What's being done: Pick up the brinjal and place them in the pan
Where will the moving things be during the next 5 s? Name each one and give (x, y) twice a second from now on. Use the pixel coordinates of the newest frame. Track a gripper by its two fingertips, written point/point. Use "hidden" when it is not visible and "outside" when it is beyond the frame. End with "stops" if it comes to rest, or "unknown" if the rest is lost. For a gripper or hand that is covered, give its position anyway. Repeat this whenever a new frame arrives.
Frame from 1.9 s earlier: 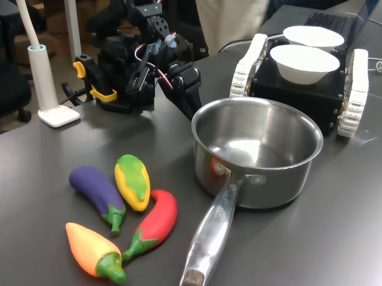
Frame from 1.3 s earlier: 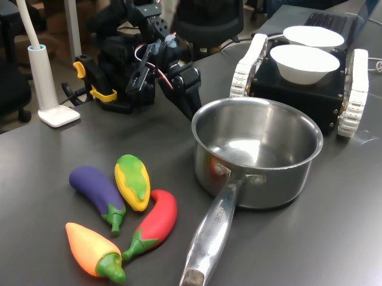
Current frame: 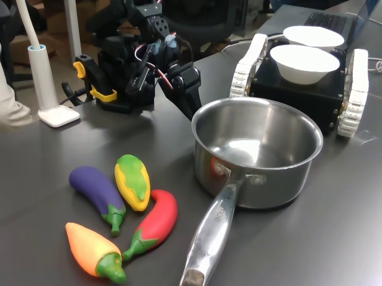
black robot gripper: (196, 124)/(200, 122) (197, 124)/(200, 122) (197, 124)/(200, 122) (196, 124)/(200, 122) (198, 122)/(201, 120) (197, 119)/(201, 117) (195, 117)/(199, 115) (193, 115)/(196, 113) (192, 110)/(194, 109) (187, 103)/(190, 101) (182, 89)/(184, 88)

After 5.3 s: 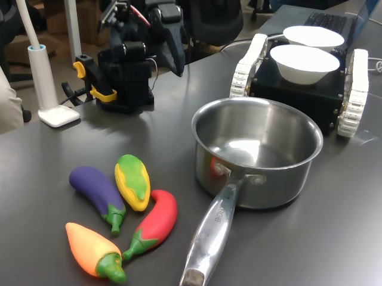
black robot gripper: (179, 76)/(181, 75) (160, 57)/(163, 56) (138, 52)/(140, 50) (113, 55)/(116, 55) (93, 67)/(95, 67) (76, 90)/(82, 89) (65, 116)/(84, 111) (60, 136)/(100, 127) (71, 152)/(130, 132) (58, 175)/(121, 158) (51, 188)/(111, 174)

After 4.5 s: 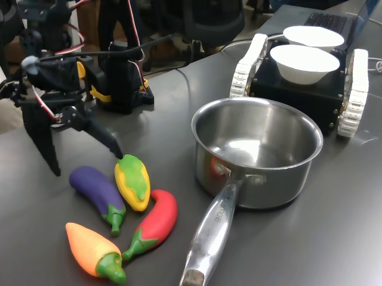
purple toy brinjal: (98, 195) (98, 195) (98, 195) (98, 195) (99, 193) (100, 191) (99, 187) (96, 184) (87, 174) (78, 164) (80, 137)
yellow and green toy corn: (133, 182) (133, 182) (133, 182) (135, 181) (135, 181) (136, 181) (137, 181) (137, 181) (139, 182) stops
orange toy carrot: (95, 253) (95, 253) (95, 253) (95, 253) (95, 253) (95, 253) (95, 253) (91, 254) (73, 259) (55, 265) (50, 266)
black robot gripper: (58, 175)/(121, 158) (51, 188)/(111, 174) (55, 198)/(113, 187) (66, 206)/(124, 197) (75, 206)/(123, 199) (85, 206)/(120, 201) (95, 203)/(113, 204) (92, 200)/(108, 203) (81, 186)/(93, 193) (69, 173)/(79, 183) (70, 146)/(78, 156)

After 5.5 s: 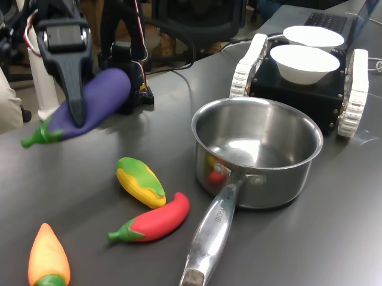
purple toy brinjal: (85, 107) (132, 83) (179, 59) (221, 46) (249, 53) (268, 63) (277, 68) (277, 77) (267, 86) (257, 97) (248, 107)
black robot gripper: (74, 117)/(80, 126) (121, 92)/(130, 100) (168, 67)/(181, 74) (210, 54)/(225, 59) (241, 63)/(255, 65) (262, 74)/(276, 74) (271, 79)/(286, 78) (271, 88)/(286, 86) (260, 96)/(274, 95) (250, 107)/(263, 107) (240, 117)/(253, 119)

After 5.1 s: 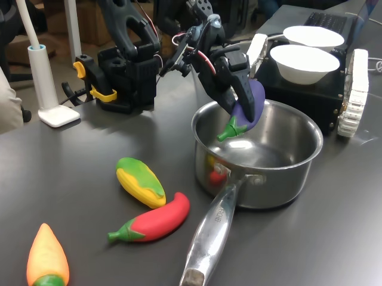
purple toy brinjal: (246, 110) (244, 113) (249, 138) (257, 166) stops
black robot gripper: (238, 119)/(251, 122) (237, 123)/(250, 124) (240, 126)/(263, 112) (246, 128)/(280, 91) (249, 121)/(276, 91) (252, 106)/(260, 97) (249, 79)/(253, 75) (238, 49)/(241, 46) (228, 36)/(231, 33) (219, 28)/(223, 25) (214, 41)/(217, 38)

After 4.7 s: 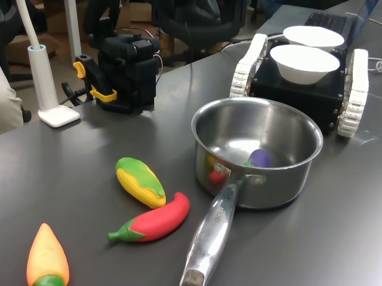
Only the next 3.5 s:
black robot gripper: (215, 25)/(219, 22) (213, 51)/(216, 49) (208, 92)/(211, 89) (199, 123)/(203, 120) (198, 125)/(203, 123) stops

